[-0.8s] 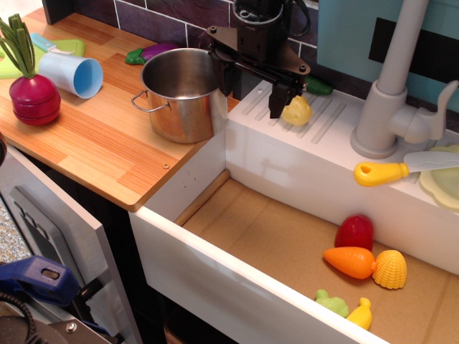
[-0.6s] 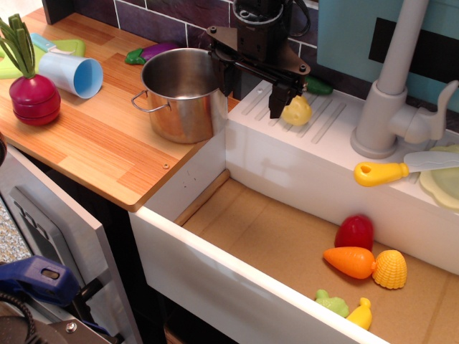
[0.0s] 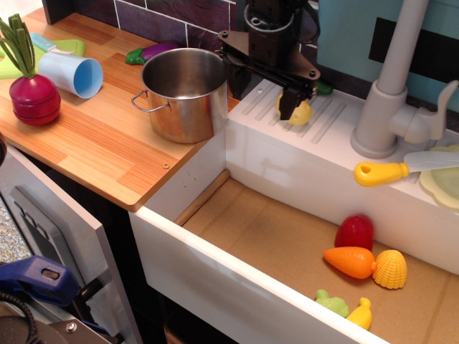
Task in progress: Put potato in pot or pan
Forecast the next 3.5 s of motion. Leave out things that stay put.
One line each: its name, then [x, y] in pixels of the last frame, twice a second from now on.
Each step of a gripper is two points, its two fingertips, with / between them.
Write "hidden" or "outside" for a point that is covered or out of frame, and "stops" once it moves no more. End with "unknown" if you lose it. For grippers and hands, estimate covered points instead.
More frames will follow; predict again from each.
yellow toy potato: [294, 109] [294, 109] [291, 107] [289, 105] [285, 88] [281, 66] [258, 47] [207, 31]
black robot gripper: [237, 98]/[285, 120] [251, 95]/[296, 117] [259, 100]/[301, 120] [267, 104]/[307, 122] [265, 89]/[303, 107] [261, 69]/[297, 87] [240, 51]/[274, 68] [192, 36]/[224, 53]

